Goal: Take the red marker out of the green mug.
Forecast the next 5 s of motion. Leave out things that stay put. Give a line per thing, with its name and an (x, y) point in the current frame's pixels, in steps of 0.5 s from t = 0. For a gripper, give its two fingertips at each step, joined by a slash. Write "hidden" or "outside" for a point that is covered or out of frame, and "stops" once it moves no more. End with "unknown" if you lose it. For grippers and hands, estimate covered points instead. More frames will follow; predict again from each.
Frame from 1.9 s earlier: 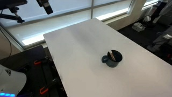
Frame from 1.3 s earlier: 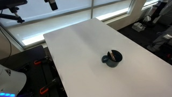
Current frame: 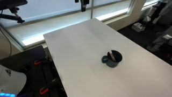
gripper: (83, 10)/(77, 2) (95, 20)/(90, 11) (100, 23)/(96, 14) (102, 27)/(98, 18) (109, 35)/(108, 27) (115, 42)/(116, 33) (112, 49)/(114, 41) (112, 51)/(114, 43) (113, 53)/(115, 44) (111, 55)/(112, 48) (110, 55)/(111, 51)

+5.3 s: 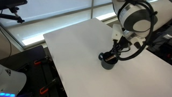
gripper: (111, 54)/(111, 53) (110, 55)/(111, 50) (116, 41)/(113, 33) (124, 32)/(118, 24) (125, 35)/(119, 28) (123, 39)/(118, 31) (123, 50)/(119, 43) (120, 59)/(116, 52) (115, 62)/(112, 55) (117, 62)/(113, 55) (115, 61)/(113, 58)

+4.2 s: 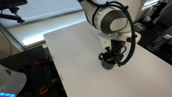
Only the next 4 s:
red marker: (111, 59) (111, 60) (111, 60) (111, 59) (110, 57) (110, 53) (111, 42) (102, 37) (93, 43)
gripper: (116, 62)/(112, 55) (116, 61)/(113, 56) (115, 60)/(114, 58) (115, 60)/(113, 58) (114, 56)/(113, 54) (115, 50)/(114, 48) (118, 37)/(117, 36) (106, 32)/(105, 31) (97, 40)/(95, 39)

